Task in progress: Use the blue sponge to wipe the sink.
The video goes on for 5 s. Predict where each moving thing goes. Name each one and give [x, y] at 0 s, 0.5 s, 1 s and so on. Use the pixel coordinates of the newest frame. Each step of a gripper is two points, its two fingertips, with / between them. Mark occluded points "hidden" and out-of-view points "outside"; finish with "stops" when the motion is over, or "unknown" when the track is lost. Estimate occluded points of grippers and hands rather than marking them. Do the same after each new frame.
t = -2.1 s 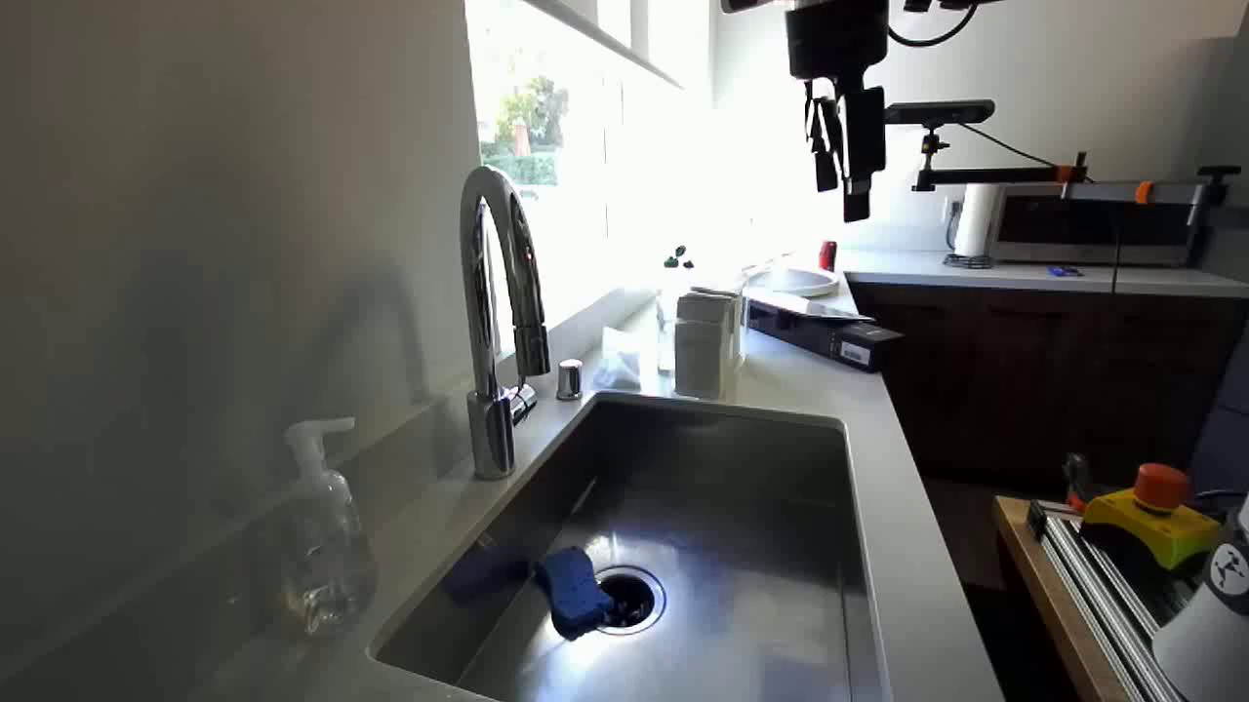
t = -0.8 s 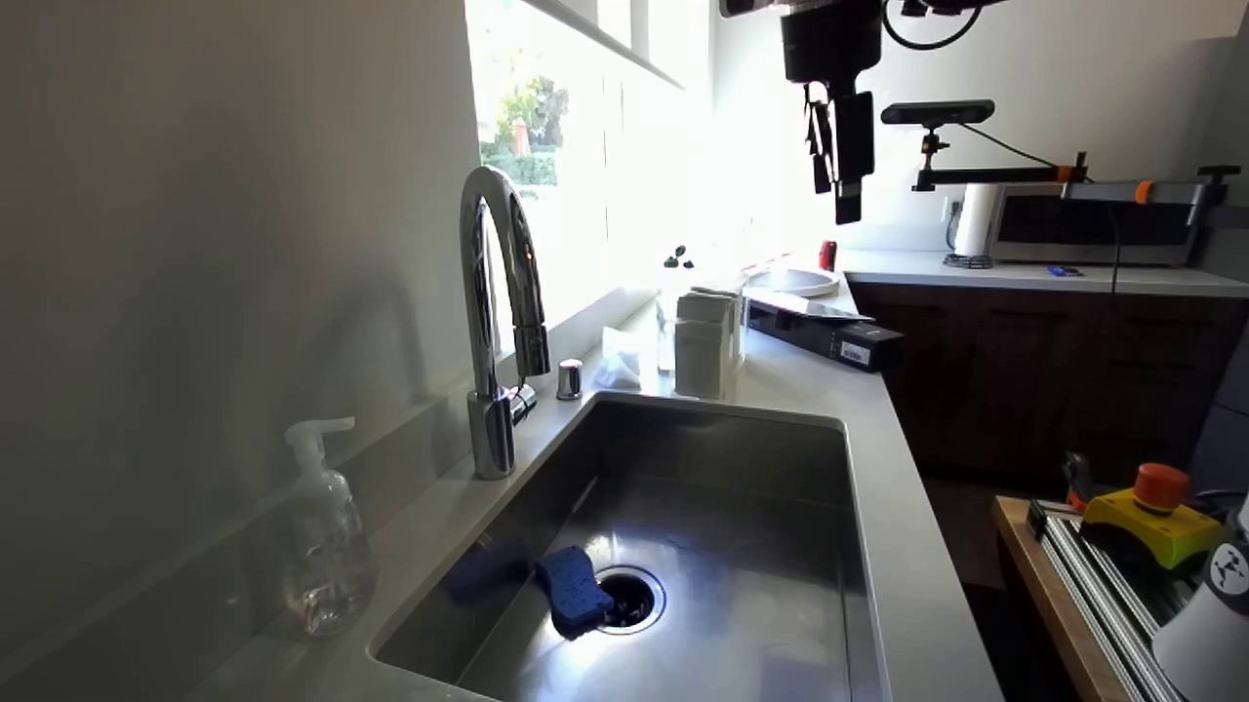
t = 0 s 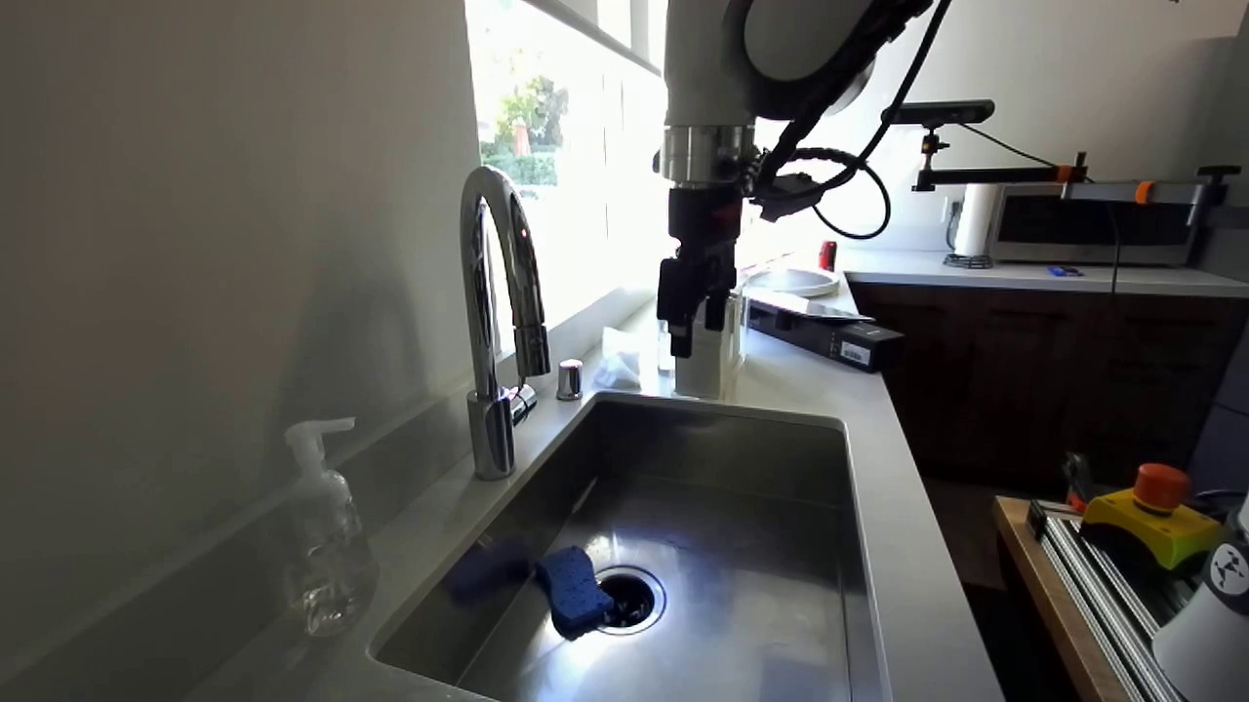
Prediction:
gripper: [712, 329]/[683, 355] [709, 331]/[678, 356] [679, 415]/[656, 453] [678, 484]/[656, 529] [671, 484]/[648, 528] [640, 519]/[605, 563] [614, 544]/[571, 582] [597, 555]/[550, 586] [588, 563]/[543, 590] [571, 567]/[552, 577] [565, 552]/[556, 556]

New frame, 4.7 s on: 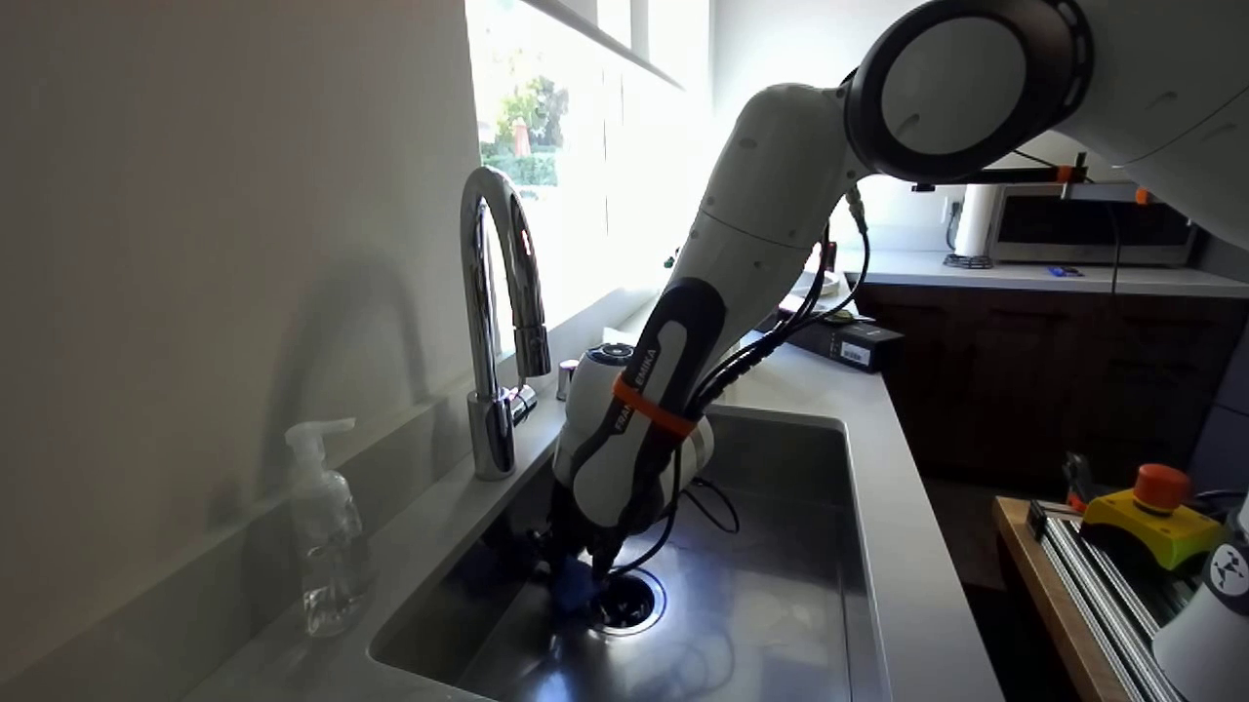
blue sponge: [572, 579] [570, 557] [568, 534] [565, 514] [555, 537] [545, 560] [541, 573] [570, 522] [595, 486] [589, 491] [577, 522]
gripper: [566, 563]/[556, 568] [566, 539]/[558, 542] [577, 503]/[568, 505] [558, 506]/[549, 508] [533, 541]/[524, 545] [514, 572]/[504, 577] [526, 559]/[517, 564] [560, 511]/[552, 514] [586, 477]/[578, 479] [587, 474]/[579, 475] [568, 517]/[560, 519]

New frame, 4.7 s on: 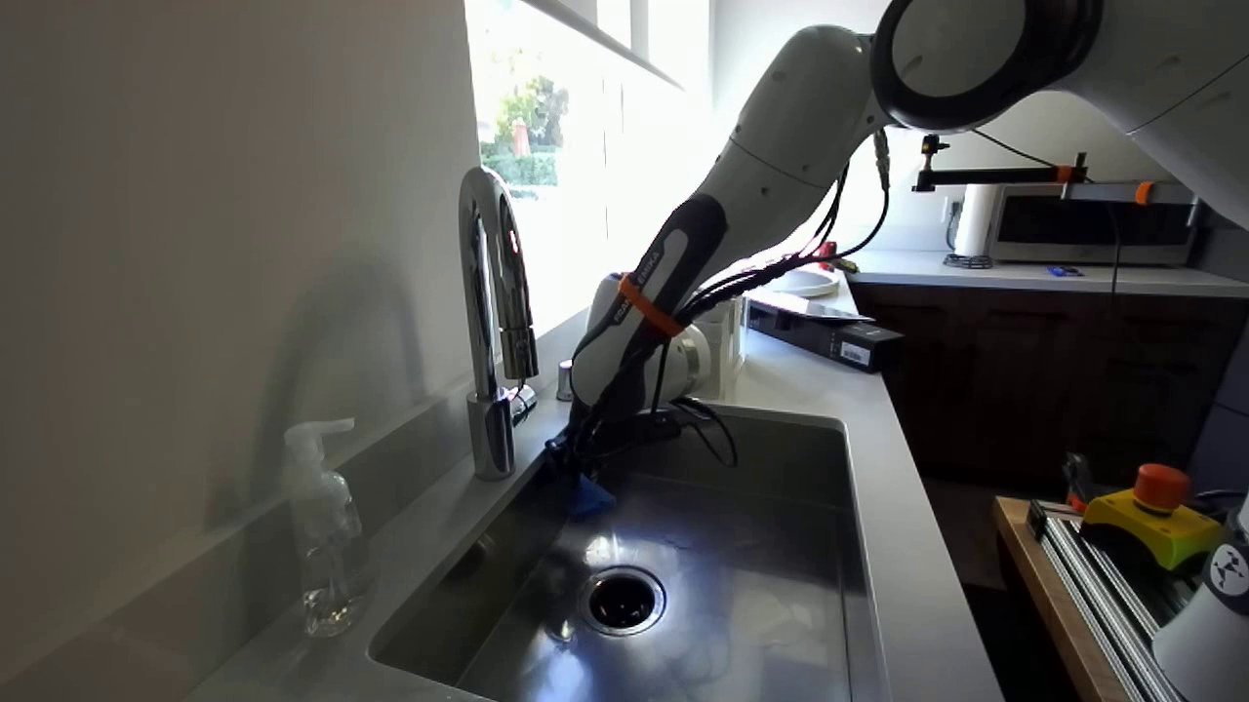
blue sponge: [587, 493] [572, 536] [556, 579] [566, 582] [571, 589] [572, 593] [572, 593] [572, 593] [574, 586] [581, 570] [591, 555]
gripper: [580, 486]/[572, 487] [561, 530]/[552, 533] [547, 563]/[538, 567] [562, 565]/[541, 577] [585, 539]/[540, 569] [587, 544]/[553, 572] [575, 564]/[566, 572] [571, 583]/[571, 584] [565, 578]/[565, 578] [561, 545]/[561, 545] [574, 530]/[574, 531]

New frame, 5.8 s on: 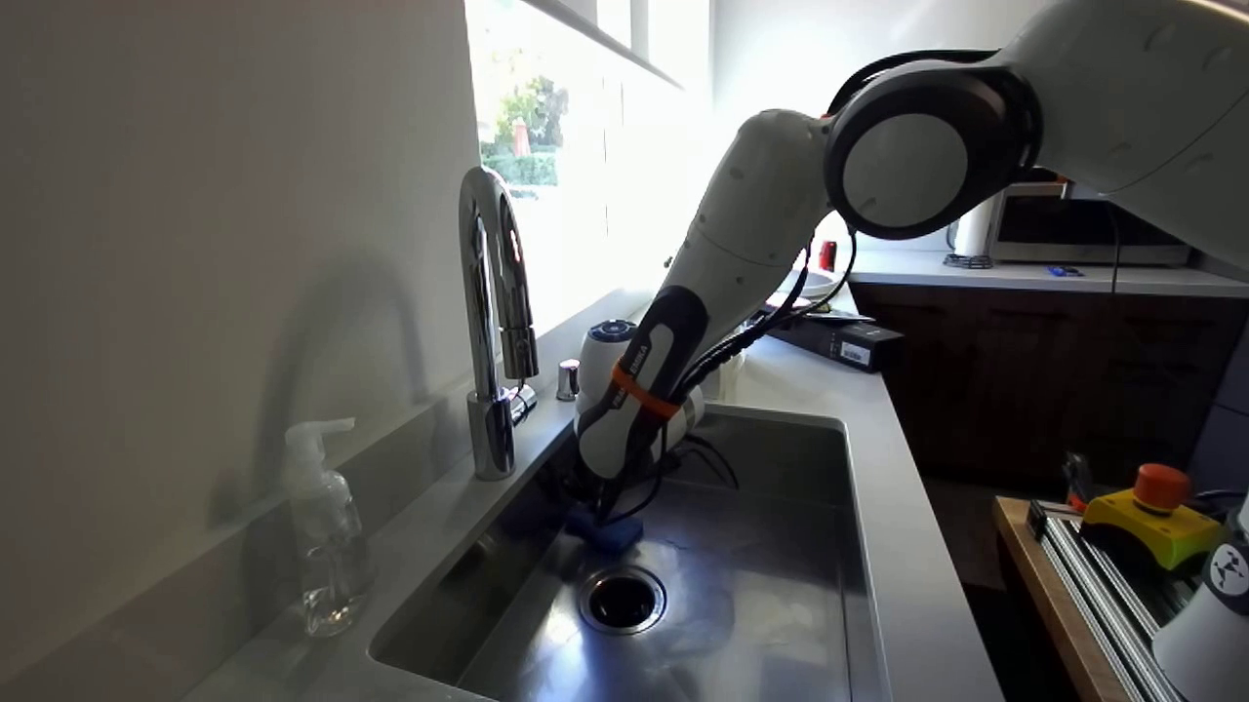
blue sponge: [607, 530] [593, 552] [580, 573] [582, 613] [599, 641] [615, 631] [618, 614] stops
gripper: [595, 507]/[594, 507] [586, 510]/[585, 510] [560, 553]/[560, 553] [550, 600]/[550, 600] [570, 634]/[570, 635] [589, 624]/[588, 625] [591, 582]/[590, 582] [578, 557]/[578, 558] [577, 546]/[576, 546] [598, 521]/[597, 521] [634, 528]/[633, 528]

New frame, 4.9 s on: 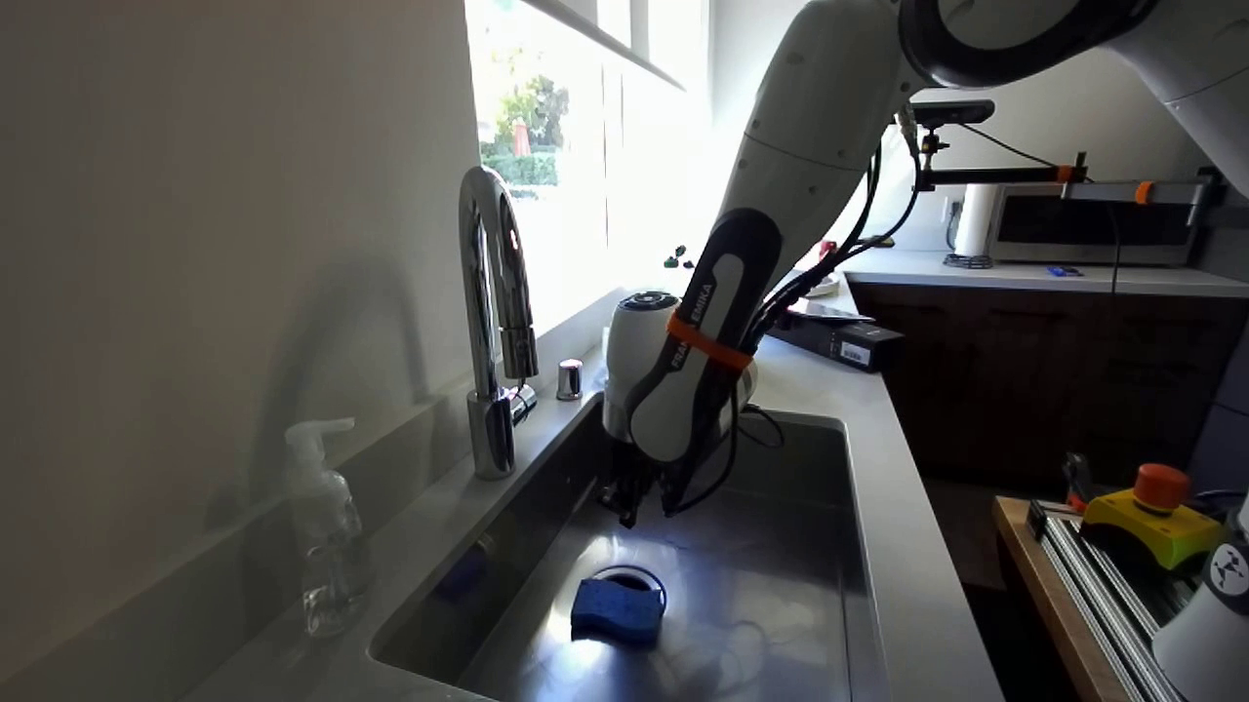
blue sponge: [617, 610] [617, 610] [617, 610] [617, 610] [612, 610] [604, 610] [593, 614] [580, 619] [567, 614] [553, 607] [565, 583]
gripper: [625, 522]/[625, 522] [650, 552]/[650, 553] [643, 583]/[642, 583] [630, 593]/[630, 593] [620, 608]/[620, 608] [610, 612]/[610, 613] [595, 614]/[594, 615] [585, 620]/[584, 621] [563, 614]/[563, 614] [556, 603]/[555, 603] [568, 578]/[568, 578]

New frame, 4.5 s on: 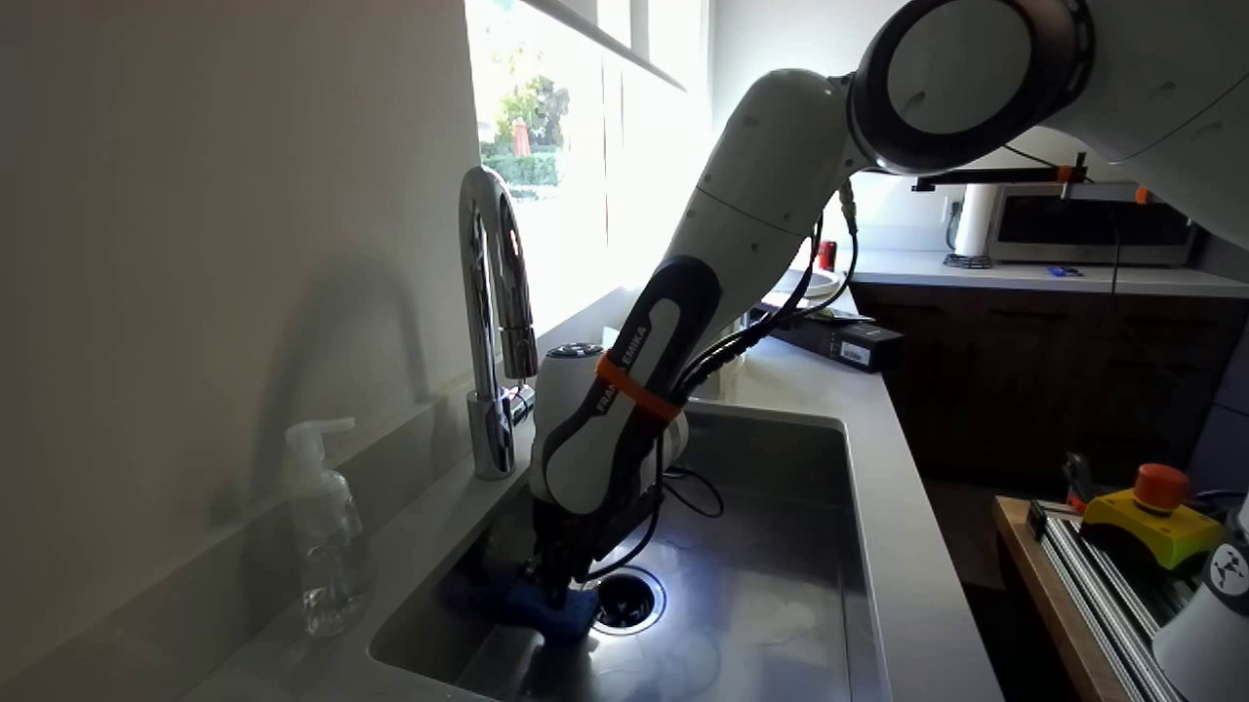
blue sponge: [552, 606] [566, 581] [578, 558] [588, 540] [604, 525] [622, 517] [637, 521] [616, 536] [579, 570] [565, 599] [566, 620]
gripper: [556, 602]/[556, 602] [569, 576]/[569, 576] [577, 554]/[577, 554] [587, 535]/[586, 535] [601, 518]/[601, 518] [623, 509]/[623, 509] [641, 512]/[641, 512] [626, 525]/[625, 526] [580, 561]/[580, 561] [559, 606]/[559, 606] [571, 635]/[571, 636]

